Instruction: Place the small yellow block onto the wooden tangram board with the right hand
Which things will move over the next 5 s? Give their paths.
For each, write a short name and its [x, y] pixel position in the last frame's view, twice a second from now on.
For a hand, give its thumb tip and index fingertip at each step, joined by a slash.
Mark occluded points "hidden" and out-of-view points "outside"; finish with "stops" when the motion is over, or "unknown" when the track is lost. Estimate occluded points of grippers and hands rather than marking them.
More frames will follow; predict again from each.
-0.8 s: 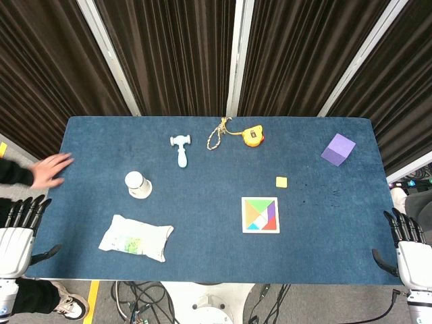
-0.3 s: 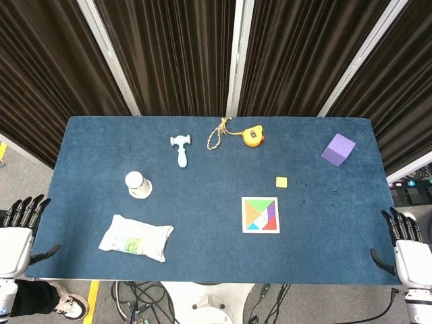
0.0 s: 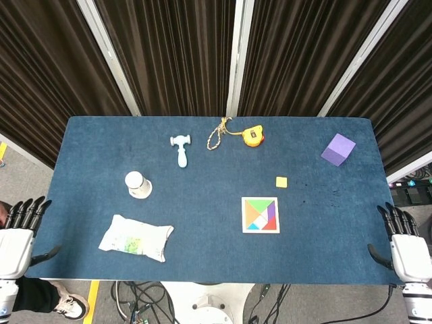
small yellow block: [281, 182] [281, 182] [281, 182] [281, 182] [282, 183] [284, 186] [280, 186] [272, 208] [264, 220] [261, 222] [261, 223]
right robot hand: [369, 244]/[377, 206] [340, 216]/[339, 178] [307, 199]/[299, 166] [290, 193]/[282, 165] [285, 191]/[280, 171] [287, 192]/[283, 176] [284, 192]/[279, 177] [277, 213]/[268, 200] [270, 224]/[258, 211] [267, 227]/[254, 214] [266, 226]/[253, 213]
human hand: [5, 221]/[9, 216] outside [5, 215]/[11, 209] [8, 211]/[15, 205] [4, 177]/[13, 171] [6, 195]/[14, 190] outside [1, 194]/[5, 190] [8, 183]/[15, 179] [3, 215]/[7, 211] [1, 214]/[4, 210]

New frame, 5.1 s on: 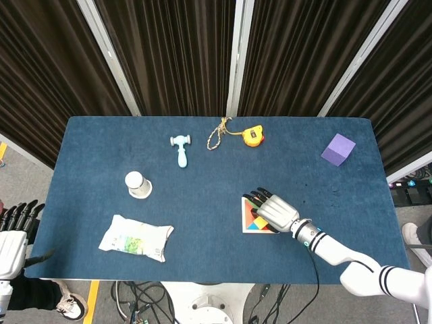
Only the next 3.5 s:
right robot hand: [266, 226]/[252, 213] [266, 225]/[245, 206] [274, 224]/[252, 203] [278, 226]/[257, 206] [275, 229]/[256, 214] [273, 229]/[256, 217] [276, 227]/[259, 214] [340, 238]/[336, 197]
human hand: [1, 211]/[3, 207] [3, 188]/[8, 186] [2, 210]/[7, 207] [3, 220]/[7, 216] [3, 205]/[9, 202] [4, 182]/[12, 180] [3, 217]/[13, 209] [4, 217]/[11, 211]

